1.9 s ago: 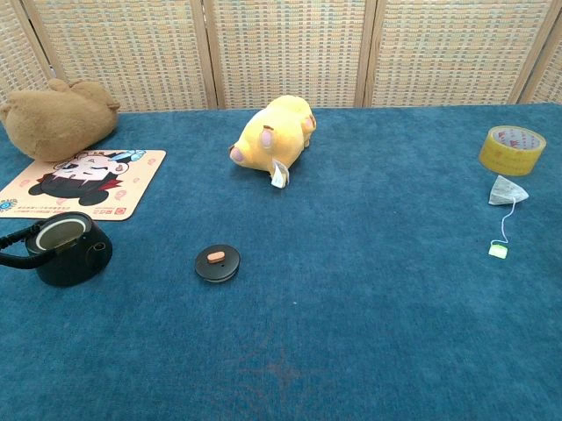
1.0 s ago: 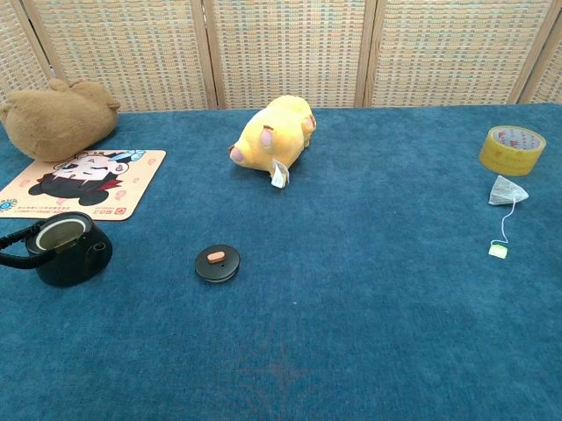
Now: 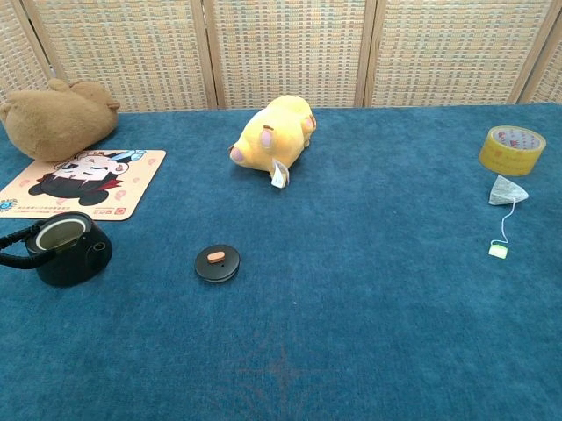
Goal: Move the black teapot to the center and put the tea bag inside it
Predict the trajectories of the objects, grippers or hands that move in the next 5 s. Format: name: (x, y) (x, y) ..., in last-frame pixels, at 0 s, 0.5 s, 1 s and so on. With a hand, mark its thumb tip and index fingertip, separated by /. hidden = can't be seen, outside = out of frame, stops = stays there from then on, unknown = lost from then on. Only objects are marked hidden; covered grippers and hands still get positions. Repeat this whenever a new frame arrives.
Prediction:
left robot hand: outside outside outside outside (0, 277)/(4, 250) (2, 278)/(19, 250) (14, 279)/(37, 251) (20, 283)/(26, 269) (22, 265)/(26, 260) (25, 243)/(31, 246) (34, 213)/(43, 211)

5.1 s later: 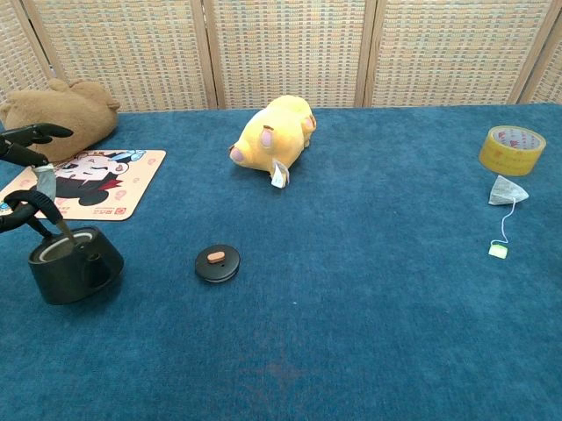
black teapot: (73, 260) (110, 212) (186, 205) (250, 199) (287, 209) (297, 224) (304, 238) (299, 243) (326, 237) (324, 247) (324, 247)
left robot hand: (36, 207)/(46, 203) (90, 149)/(98, 146) (170, 140)/(177, 140) (246, 137)/(253, 140) (285, 148)/(292, 149) (295, 166)/(305, 165) (303, 180)/(324, 168) (309, 188)/(343, 155) (329, 182)/(365, 146) (330, 213)/(378, 145) (317, 199)/(363, 124)

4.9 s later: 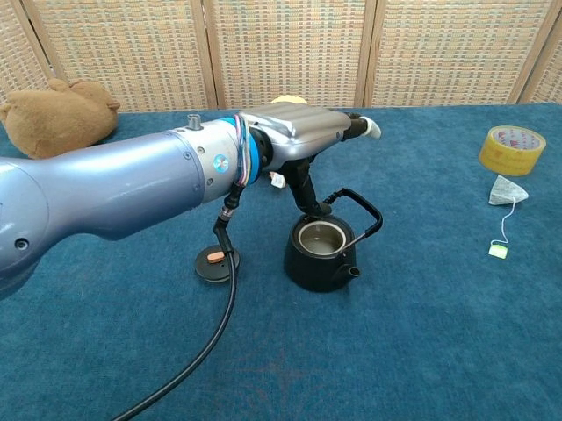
left robot hand: (330, 210)/(378, 137) (263, 159)/(306, 74) (109, 138)/(152, 42) outside outside outside outside outside outside outside outside
right robot hand: outside outside outside outside outside outside (554, 187)/(531, 106) (536, 187)/(512, 116) (525, 195)/(497, 134) (522, 212)/(491, 158) (523, 221)/(491, 174)

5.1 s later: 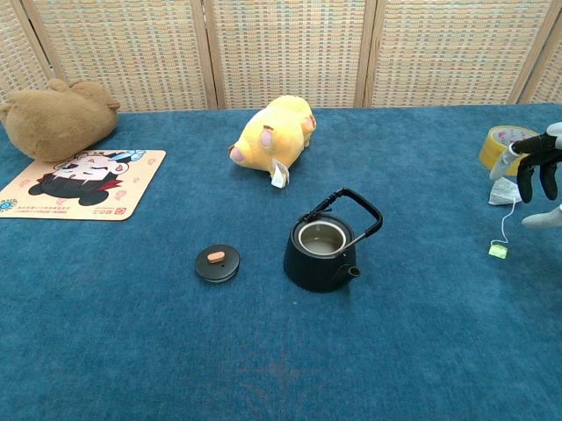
right robot hand: (523, 222)/(492, 177) (526, 233)/(507, 204) (521, 242)/(514, 220) (505, 246)/(502, 228) (502, 249)/(502, 236) (501, 253)/(501, 240) (501, 257)/(503, 244) stops

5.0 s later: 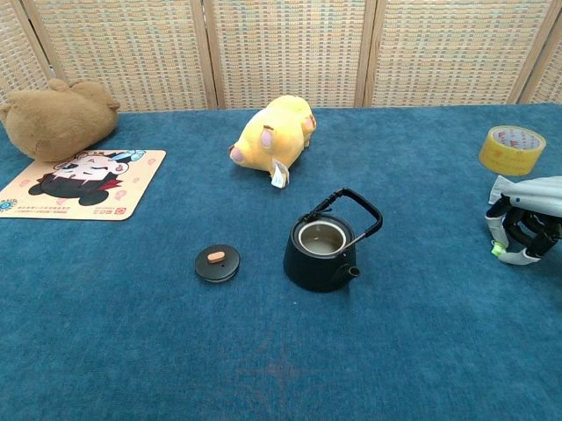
white tea bag with string and tag: (507, 196) (507, 196) (507, 196) (507, 194) (506, 193) (478, 201) (413, 202) (386, 189) (388, 180) (366, 207) (342, 227)
right robot hand: (500, 256)/(506, 246) (501, 255)/(507, 246) (503, 252)/(510, 243) (504, 234)/(509, 227) (497, 208)/(503, 201) (481, 166)/(489, 160) (460, 120)/(469, 111) (427, 72)/(436, 62) (390, 60)/(399, 49) (367, 86)/(375, 76) (357, 133)/(364, 123)

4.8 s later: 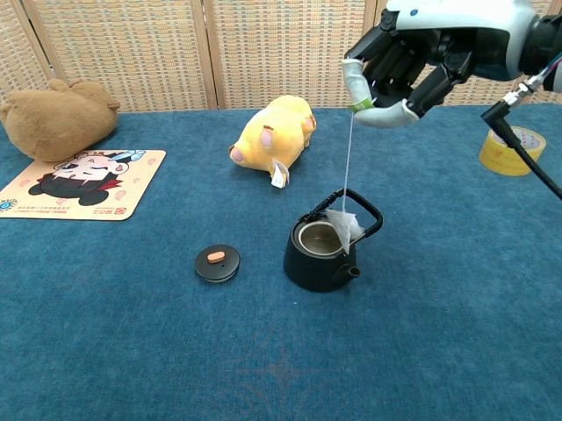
white tea bag with string and tag: (345, 225) (338, 230) (335, 232) (336, 233) (335, 238) (335, 238) (335, 238) (331, 244) (325, 250) stops
right robot hand: (357, 116)/(364, 105) (357, 158)/(364, 148) (376, 203)/(382, 194) (390, 228)/(392, 226) (387, 203)/(378, 231) (380, 191)/(353, 218) (369, 189)/(334, 217) (356, 204)/(324, 232) (348, 215)/(318, 242) (361, 190)/(327, 215) (416, 135)/(372, 159)

